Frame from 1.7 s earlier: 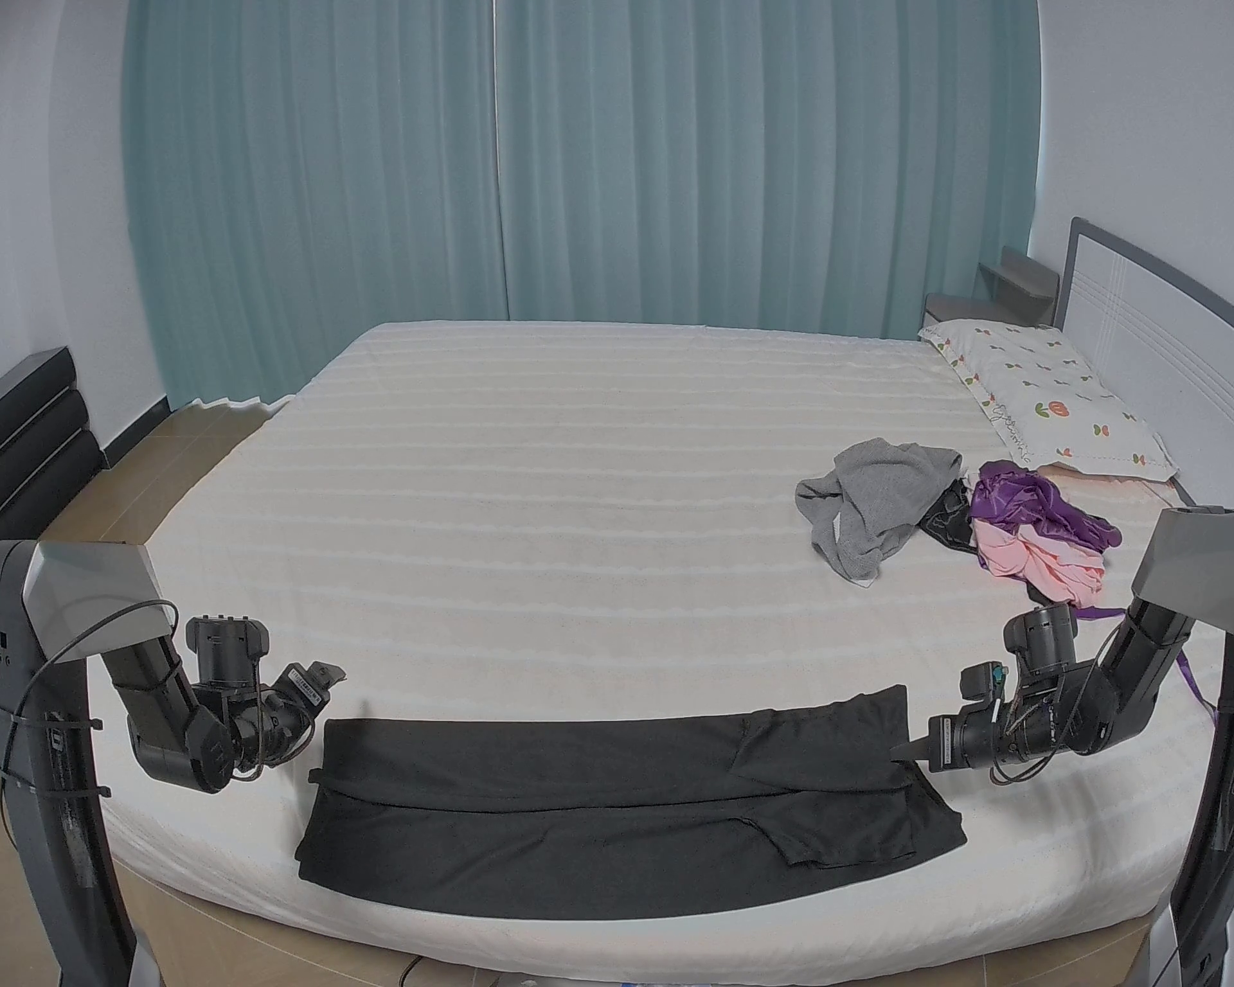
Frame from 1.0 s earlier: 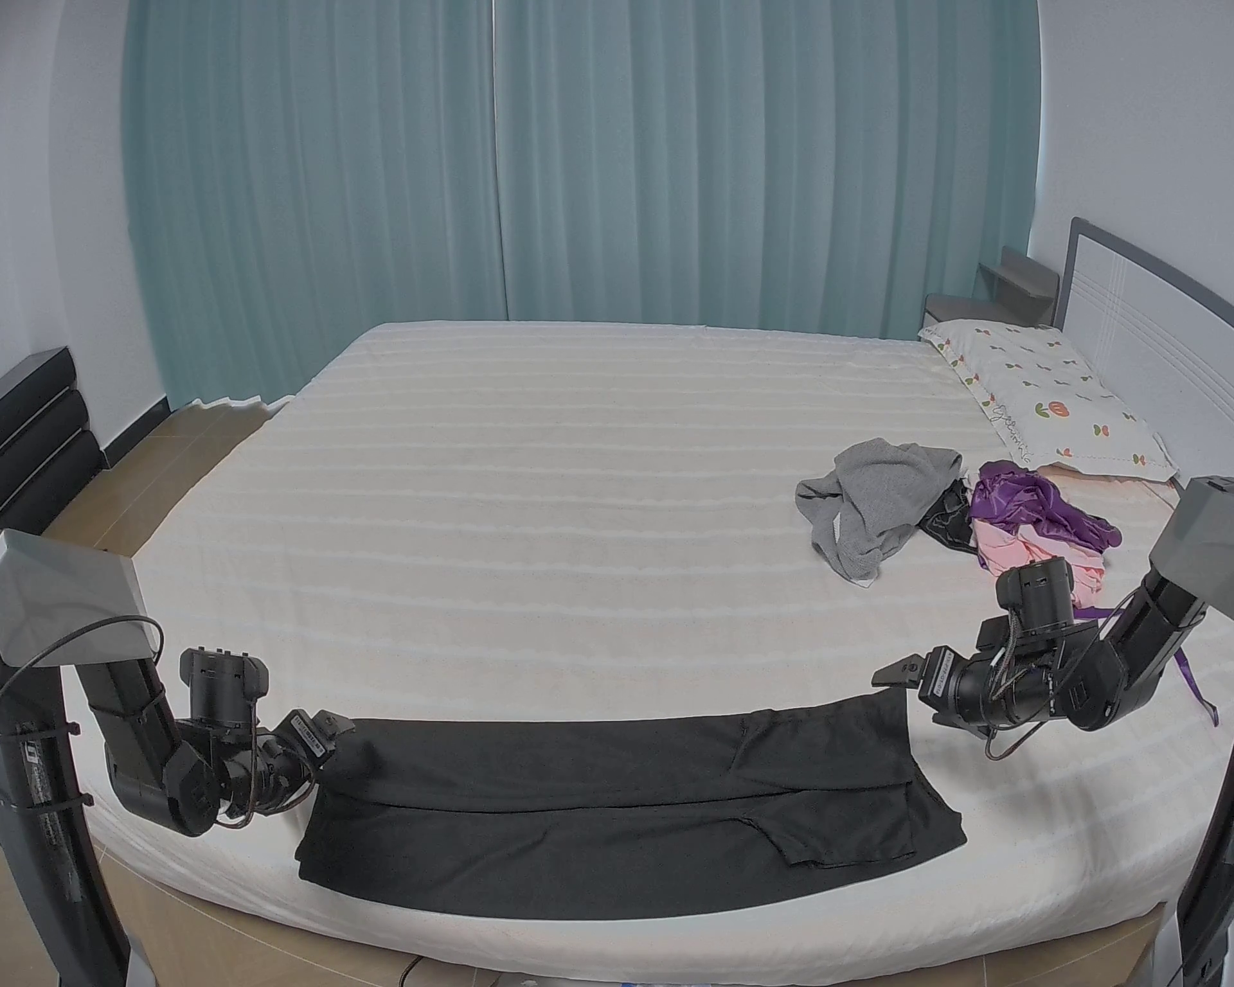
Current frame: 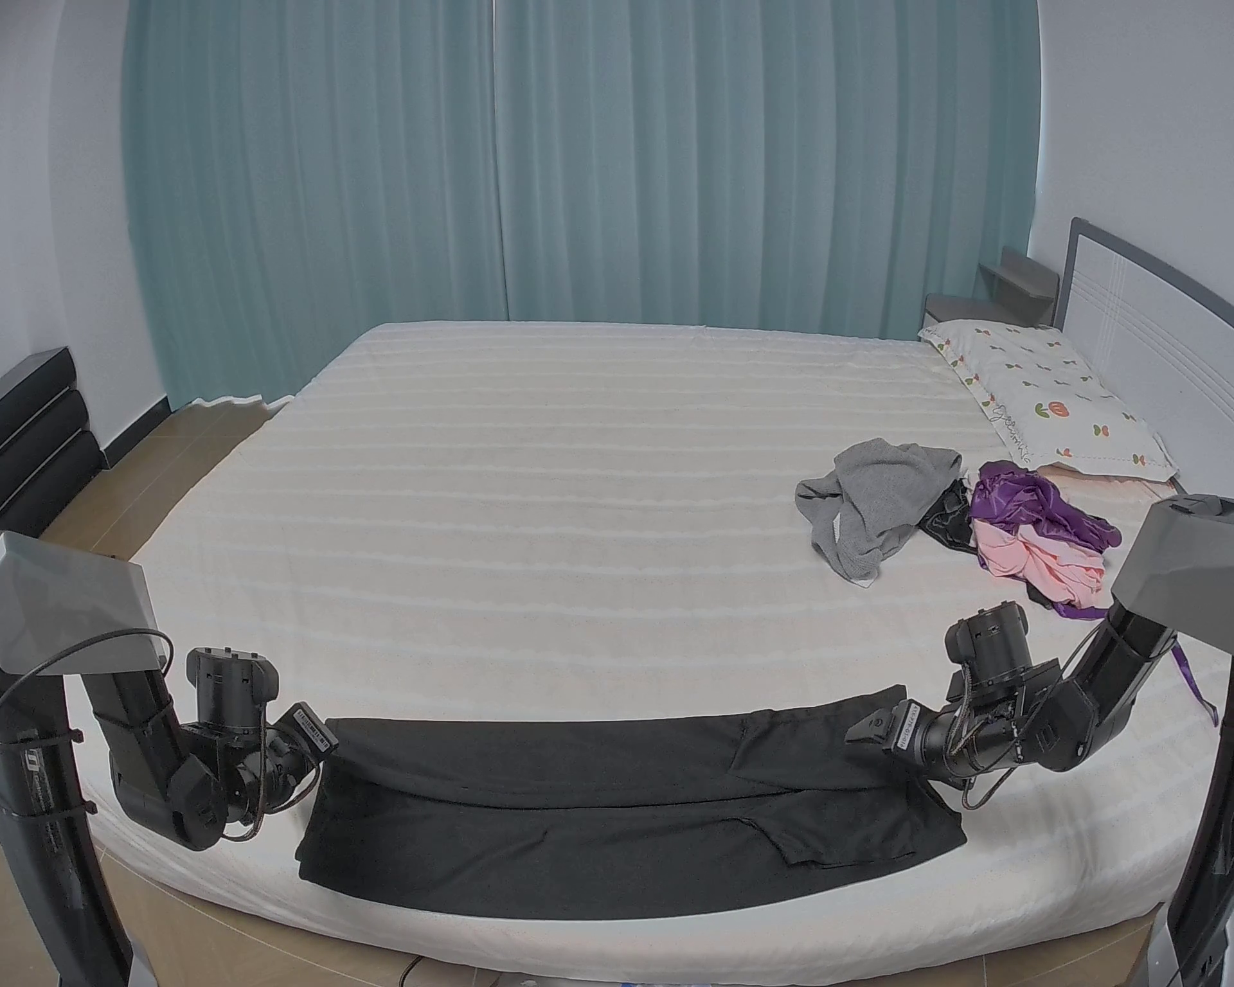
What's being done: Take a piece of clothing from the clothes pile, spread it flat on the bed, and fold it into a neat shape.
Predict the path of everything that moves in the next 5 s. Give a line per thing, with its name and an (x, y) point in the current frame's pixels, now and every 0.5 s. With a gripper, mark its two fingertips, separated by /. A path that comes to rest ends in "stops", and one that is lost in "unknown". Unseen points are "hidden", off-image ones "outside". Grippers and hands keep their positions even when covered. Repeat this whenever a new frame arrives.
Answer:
robot's left gripper: (314, 743)/(317, 741) (314, 741)/(317, 738) (313, 734)/(316, 731) (313, 735)/(316, 732) (313, 735)/(316, 732) (313, 718)/(316, 715) (305, 641)/(307, 637) (306, 717)/(309, 715) (314, 774)/(318, 771) (285, 779)/(342, 736) (304, 719)/(360, 674)
robot's right gripper: (852, 738)/(920, 771) (883, 752)/(889, 755) (892, 740)/(896, 742) (854, 730)/(917, 764) (889, 739)/(895, 742) (892, 712)/(896, 715) (894, 613)/(898, 616) (901, 700)/(904, 703) (897, 741)/(901, 742) (875, 692)/(938, 724) (873, 672)/(931, 708)

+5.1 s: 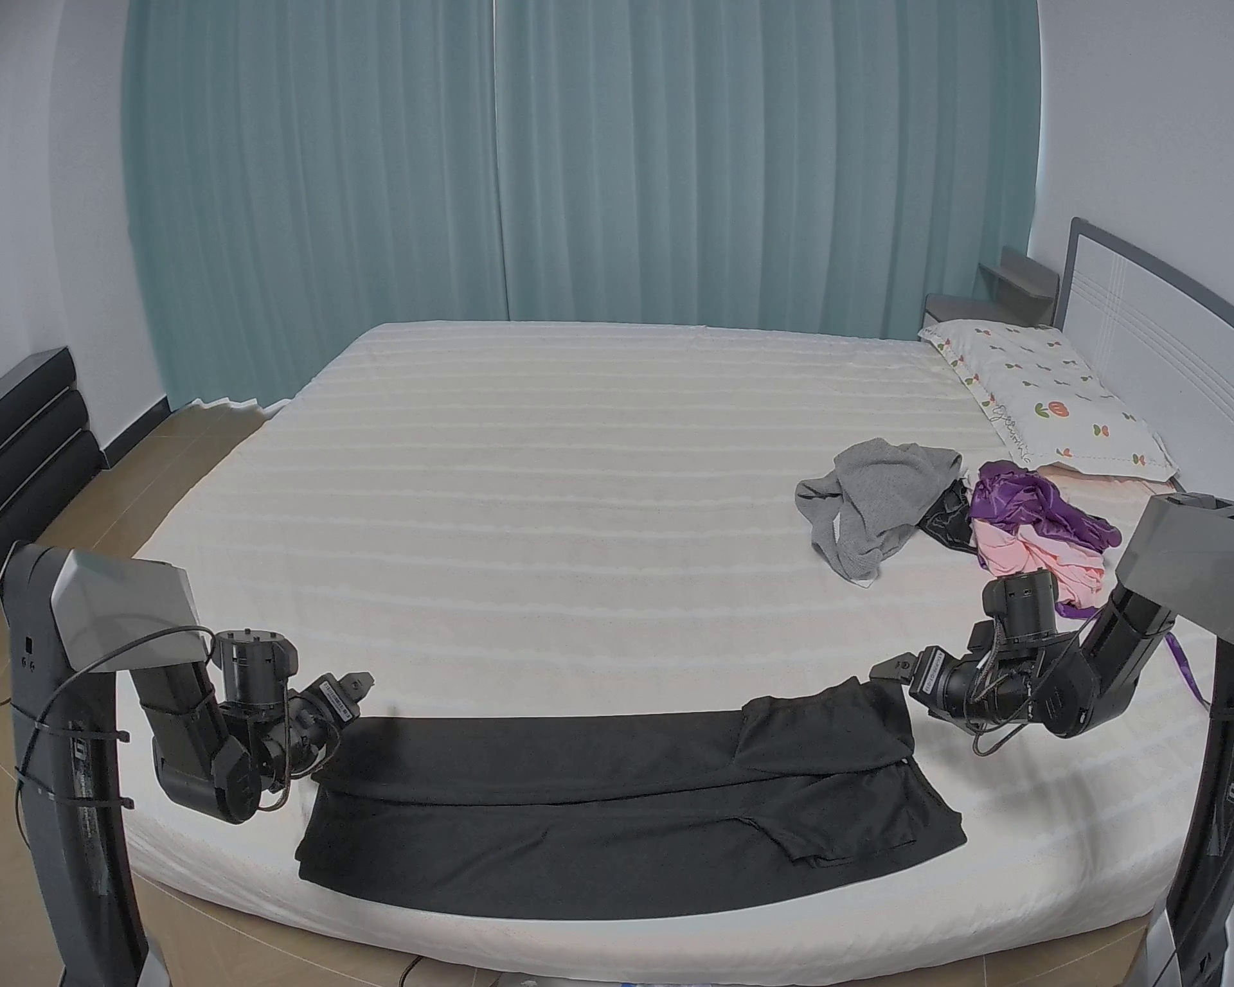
black trousers: (630, 806) (630, 806) (630, 806) (630, 806) (632, 777) (634, 746) stops
robot's left gripper: (311, 723)/(367, 680) (334, 715)/(337, 713) (327, 717)/(336, 709) (296, 733)/(343, 680) (291, 736)/(339, 682) (301, 784)/(355, 736) (305, 802)/(367, 768) (326, 807)/(330, 805) (317, 811)/(321, 810) (296, 776)/(358, 745) (318, 734)/(382, 706)

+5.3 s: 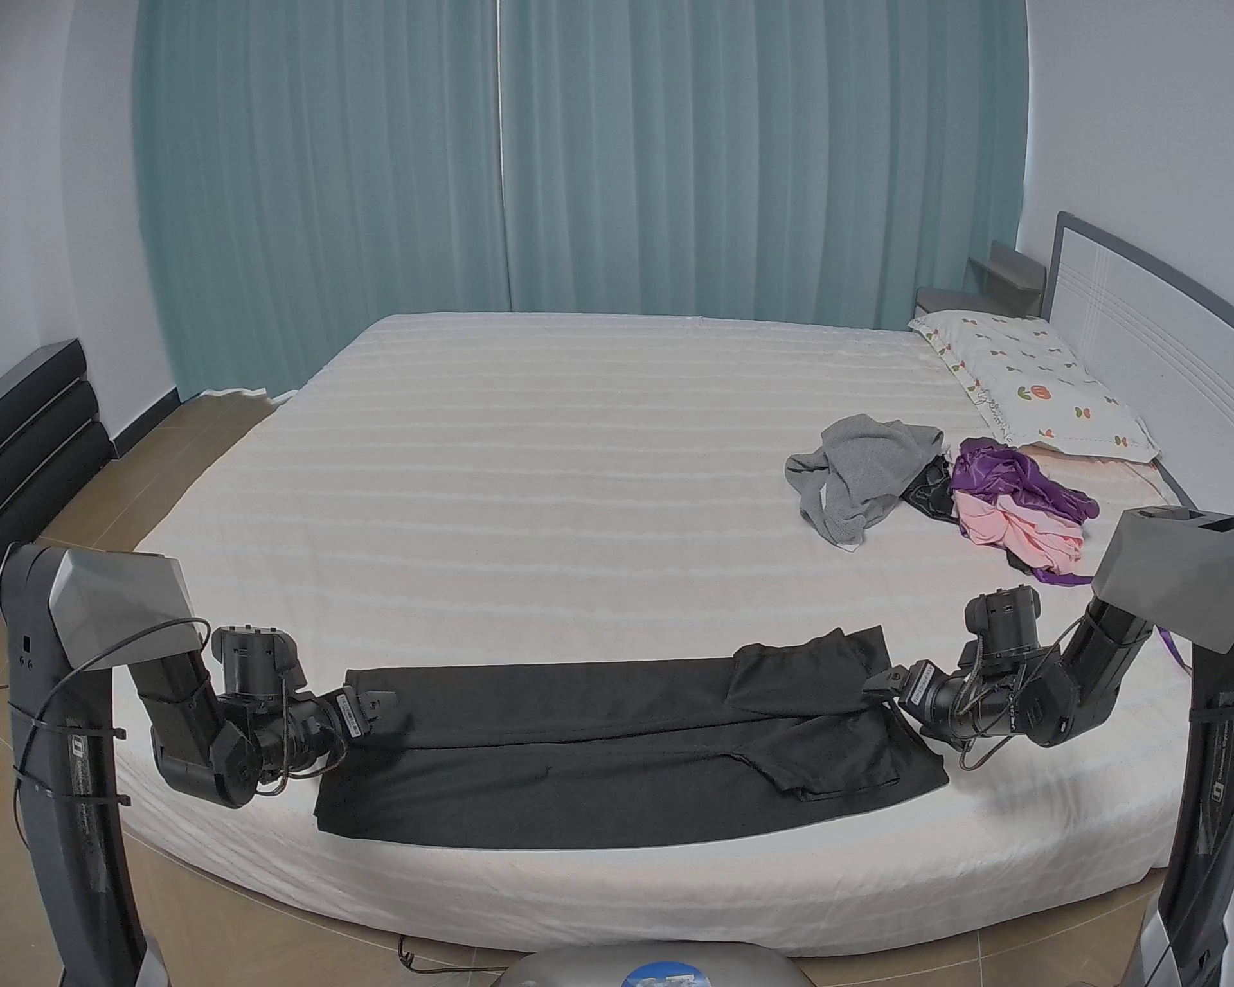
black trousers: (632, 746) (632, 746) (632, 746) (632, 743) (633, 730) (634, 719) (600, 718) (563, 716) (521, 712) (501, 716) (500, 718)
robot's left gripper: (328, 723)/(392, 699) (330, 740)/(397, 722) (365, 739)/(380, 735) (366, 726)/(371, 724) (367, 708)/(372, 706) (368, 688)/(373, 685) (392, 669)/(397, 667) (439, 637)/(445, 635) (527, 622)/(534, 620) (551, 646)/(611, 630) (536, 655)/(621, 615)
robot's right gripper: (868, 689)/(922, 730) (867, 690)/(921, 731) (867, 690)/(921, 731) (870, 684)/(924, 726) (878, 666)/(930, 711) (879, 663)/(930, 708) (879, 663)/(930, 708) (876, 666)/(929, 710) stops

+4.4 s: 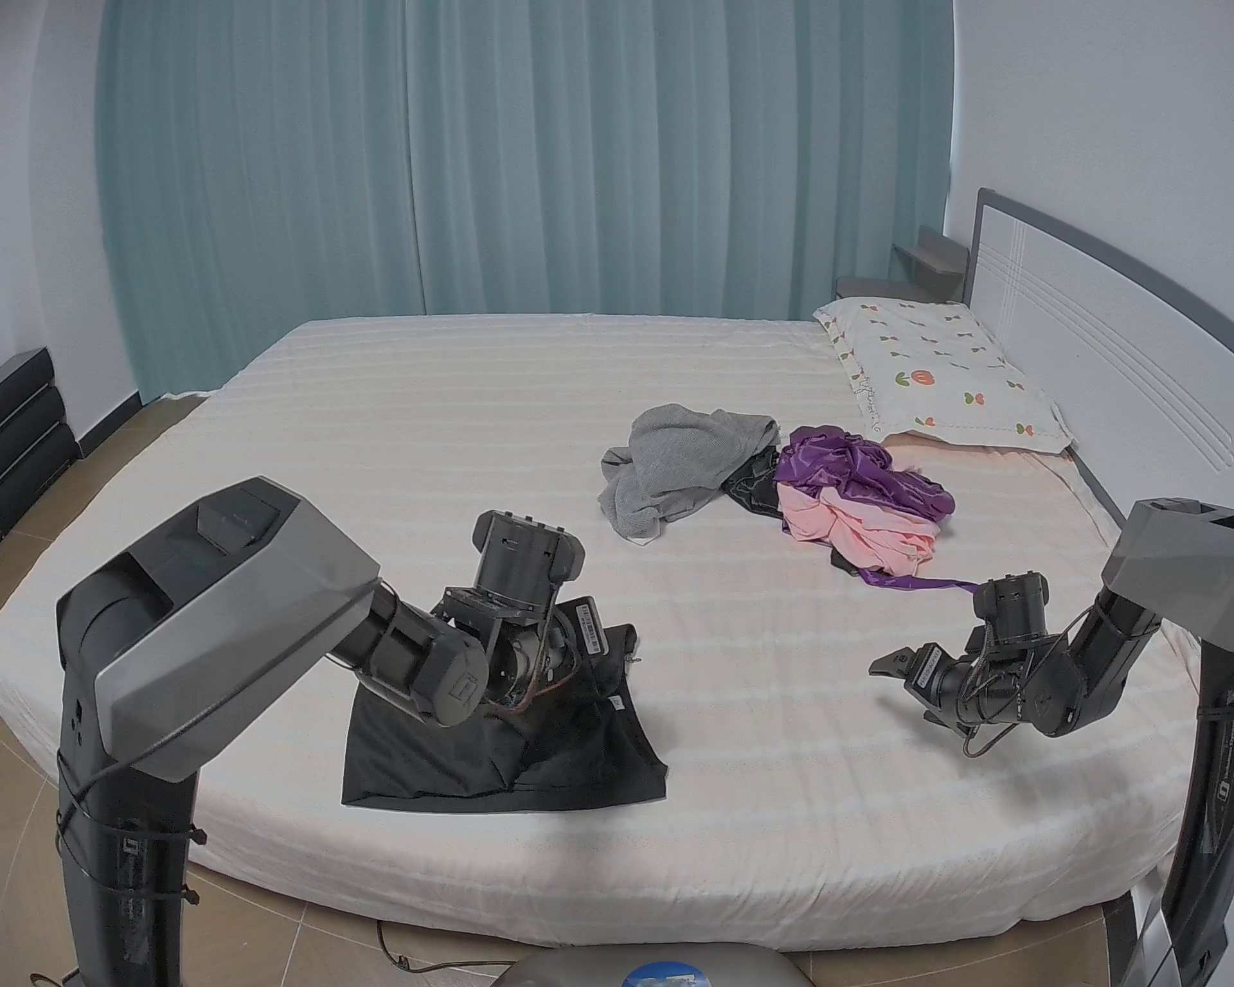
black trousers: (501, 715) (500, 718) (500, 720) (532, 723) (586, 727) (677, 729) (717, 736) stops
robot's left gripper: (555, 635)/(582, 628) (550, 648)/(637, 611) (456, 678)/(525, 619) (410, 709)/(450, 635) (408, 720)/(447, 648) (408, 724)/(447, 652) stops
robot's right gripper: (875, 671)/(927, 715) (874, 673)/(927, 717) (870, 677)/(923, 721) (863, 684)/(918, 727) (852, 688)/(909, 729) (844, 678)/(903, 717) (794, 685)/(870, 706) (758, 691)/(840, 706) (769, 713)/(852, 717) (852, 742)/(934, 735) (842, 713)/(917, 720)

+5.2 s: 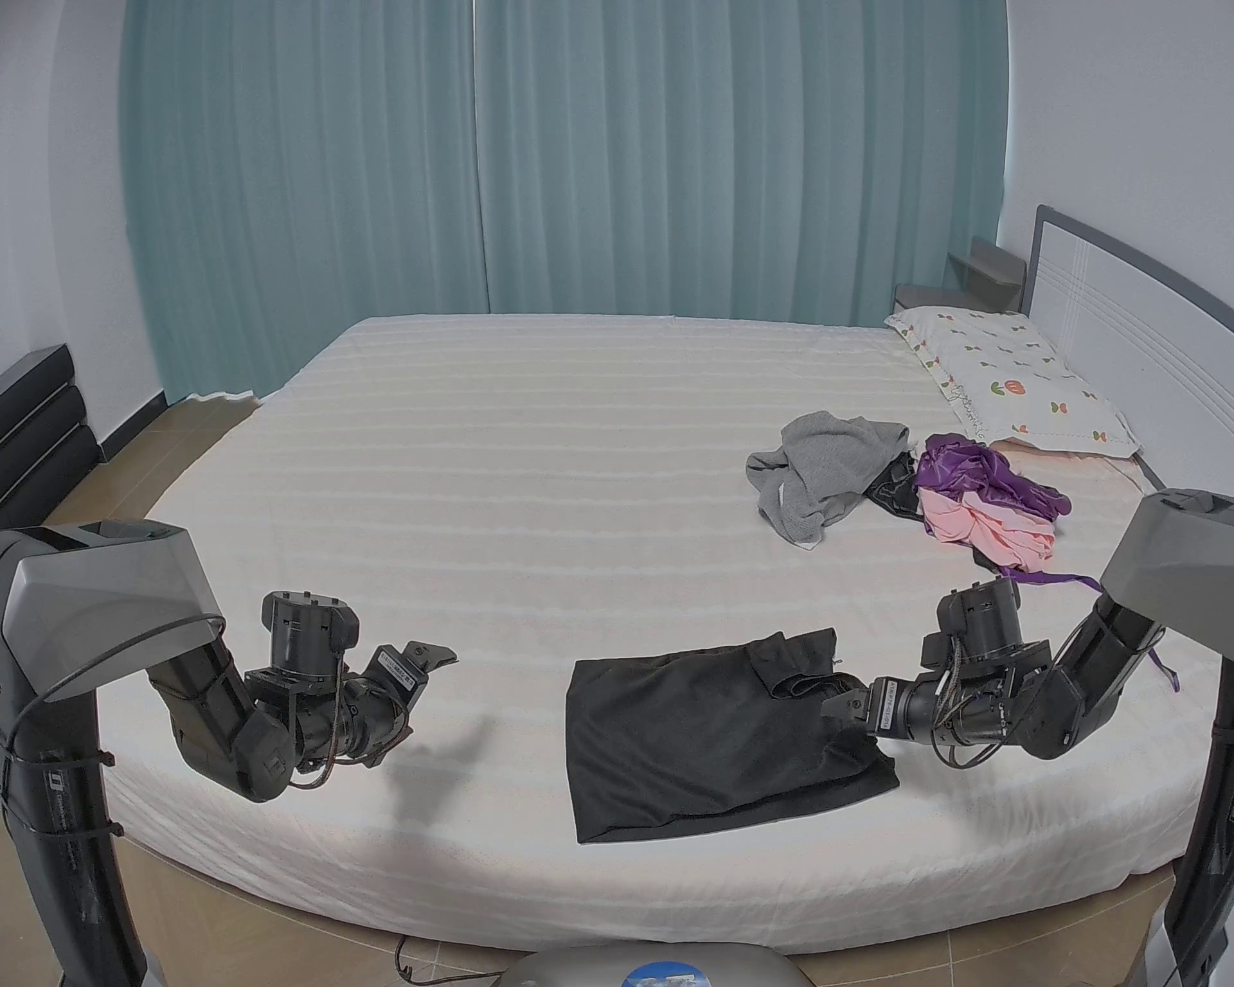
robot's right gripper: (827, 709)/(898, 721) (877, 747)/(881, 747) (880, 758)/(909, 757) (816, 660)/(882, 687) (745, 670)/(812, 701) (809, 593)/(867, 630) (817, 600)/(872, 630) (790, 615)/(846, 641) (827, 633)/(830, 634) (848, 619)/(851, 621) (847, 622)/(863, 628)

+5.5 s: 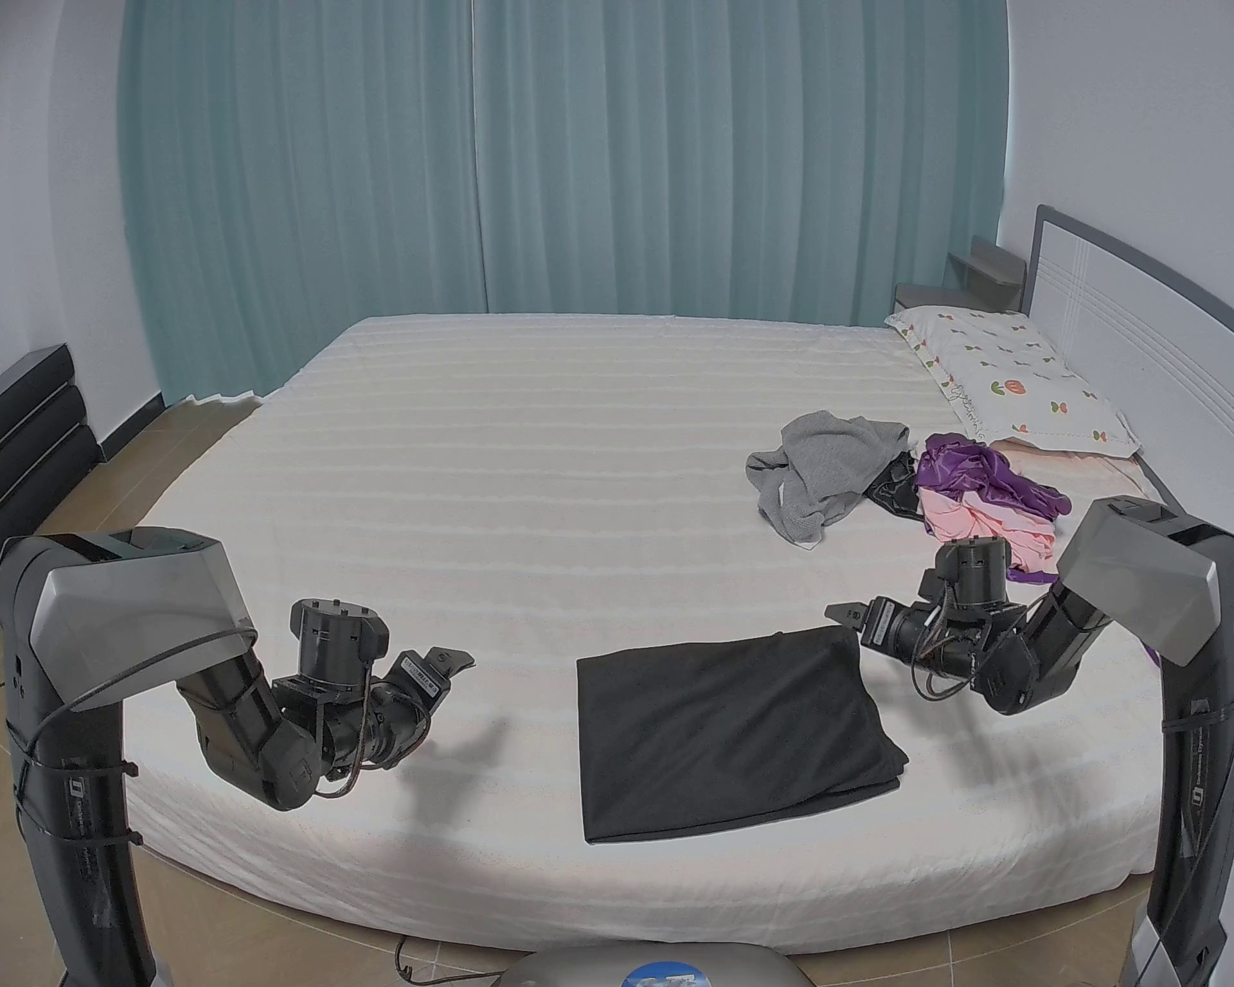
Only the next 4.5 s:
black trousers: (731, 734) (731, 734) (731, 734) (735, 736) (735, 736) (726, 736) (706, 736) (638, 740) stops
robot's left gripper: (421, 727)/(469, 663) (420, 730)/(468, 664) (420, 725)/(467, 659) (420, 724)/(466, 658) (421, 724)/(467, 658) (422, 725)/(469, 659) (423, 726)/(470, 660) (422, 726)/(469, 660) (427, 717)/(484, 665) (454, 744)/(522, 720)
robot's right gripper: (830, 612)/(889, 638) (849, 720)/(913, 737) (888, 749)/(895, 750) (905, 753)/(909, 753) (902, 756)/(920, 757) (877, 697)/(936, 725) (875, 679)/(932, 710) (871, 685)/(928, 715) (862, 698)/(921, 727) (855, 703)/(914, 730)

